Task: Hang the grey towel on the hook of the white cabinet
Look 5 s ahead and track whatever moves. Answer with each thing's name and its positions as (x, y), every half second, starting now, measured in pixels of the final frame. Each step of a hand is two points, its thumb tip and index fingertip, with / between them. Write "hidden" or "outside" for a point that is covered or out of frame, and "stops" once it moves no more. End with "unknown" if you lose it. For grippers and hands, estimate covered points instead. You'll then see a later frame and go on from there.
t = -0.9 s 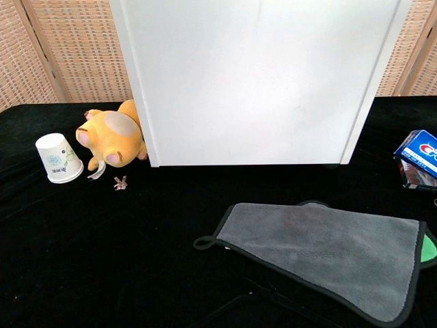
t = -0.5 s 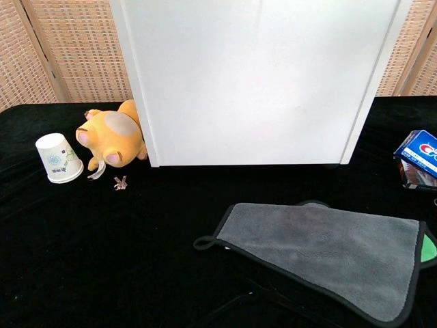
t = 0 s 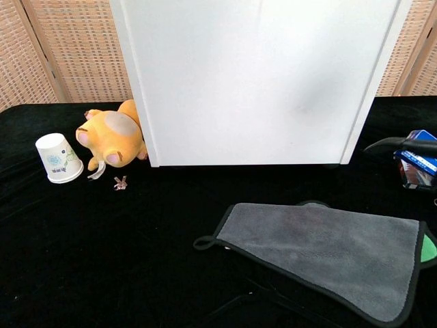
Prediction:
grey and green towel: (337, 251) (337, 251) (337, 251) (339, 250) (342, 243) (340, 188) (351, 120) (363, 82) (368, 64) (368, 67) (360, 81)
right robot hand: (436, 215)/(434, 179) (350, 261)/(367, 219) (318, 264)/(324, 226) (310, 258)/(320, 223) (302, 231)/(324, 209) (328, 164)/(368, 147) (362, 87)/(418, 64) (375, 39)/(430, 17) (378, 17)/(428, 0) (375, 21)/(426, 2) (367, 42)/(418, 8)

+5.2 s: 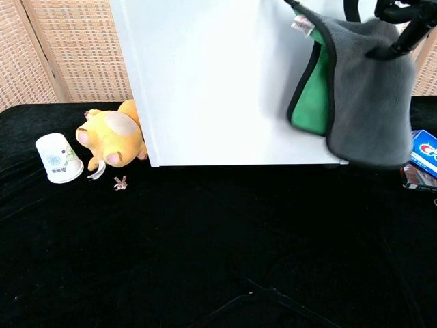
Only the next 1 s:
grey and green towel: (356, 88) (273, 139) (273, 139)
right robot hand: (367, 54)/(417, 12) (404, 62)/(375, 9) outside

